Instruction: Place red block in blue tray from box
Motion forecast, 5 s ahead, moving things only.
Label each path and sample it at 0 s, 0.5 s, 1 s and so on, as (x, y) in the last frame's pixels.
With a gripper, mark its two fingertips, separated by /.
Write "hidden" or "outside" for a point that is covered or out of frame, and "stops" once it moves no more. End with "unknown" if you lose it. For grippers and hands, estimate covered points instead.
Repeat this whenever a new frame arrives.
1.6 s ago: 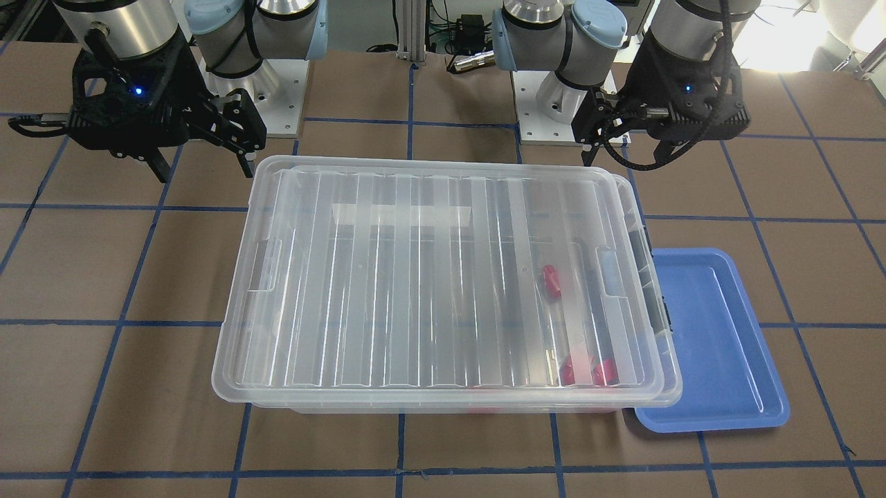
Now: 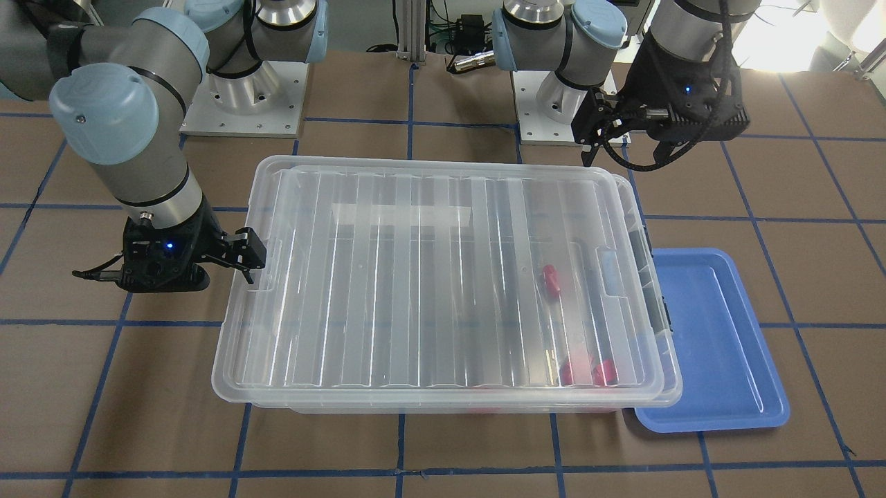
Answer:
clear plastic box lid: (440, 277) (391, 277) (342, 277) (313, 277) (308, 277) (302, 277) stops
robot's left gripper: (653, 163)/(587, 164) (653, 163)/(587, 164) (653, 163)/(587, 164) (653, 163)/(587, 164) (650, 166)/(585, 168) (624, 212)/(566, 217) (592, 257)/(545, 272) (574, 269)/(530, 285) (576, 280)/(532, 297) (583, 274)/(541, 292) (582, 284)/(544, 301)
robot's right gripper: (249, 277)/(186, 280) (213, 280)/(147, 280) (146, 281)/(78, 276) (110, 279)/(41, 272) (99, 274)/(29, 267) (108, 214)/(31, 208) (220, 180)/(146, 178) (247, 180)/(174, 179) stops

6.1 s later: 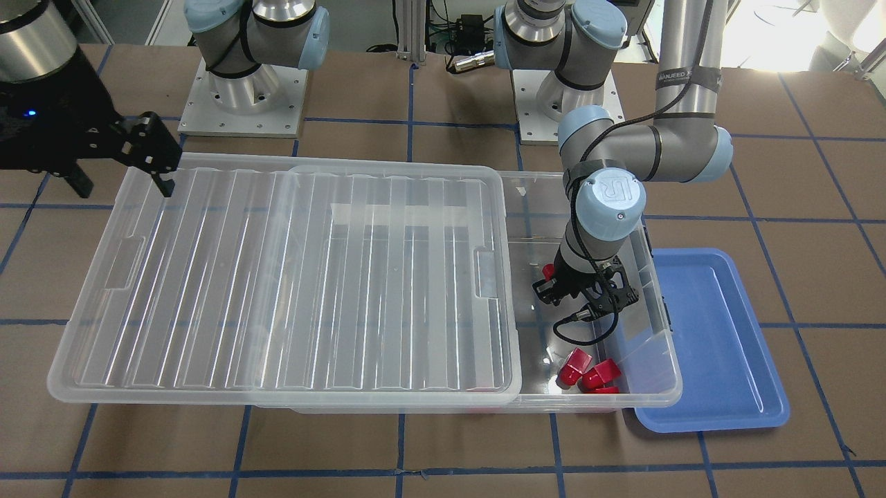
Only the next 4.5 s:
clear plastic box lid: (300, 277) (300, 277) (300, 277) (318, 277) (348, 278) (390, 279) (432, 279) (453, 279) stops
red block: (554, 278) (573, 263) (653, 263) (692, 281) (704, 300) (696, 307) (689, 315) stops
robot's left gripper: (571, 294)/(555, 301) (588, 285)/(571, 292) (668, 287)/(649, 291) (730, 308)/(711, 308) (708, 320)/(692, 320) (738, 313)/(697, 313) (759, 280)/(705, 282) (717, 254)/(657, 258) (643, 222)/(580, 224) (631, 196)/(565, 197)
robot's right gripper: (172, 191)/(96, 192) (47, 201)/outside (63, 240)/outside (98, 251)/(37, 253) (153, 257)/(93, 258) (224, 259)/(165, 257) (245, 260)/(185, 259) (240, 230)/(169, 231) (272, 190)/(198, 189) (276, 187)/(203, 187)

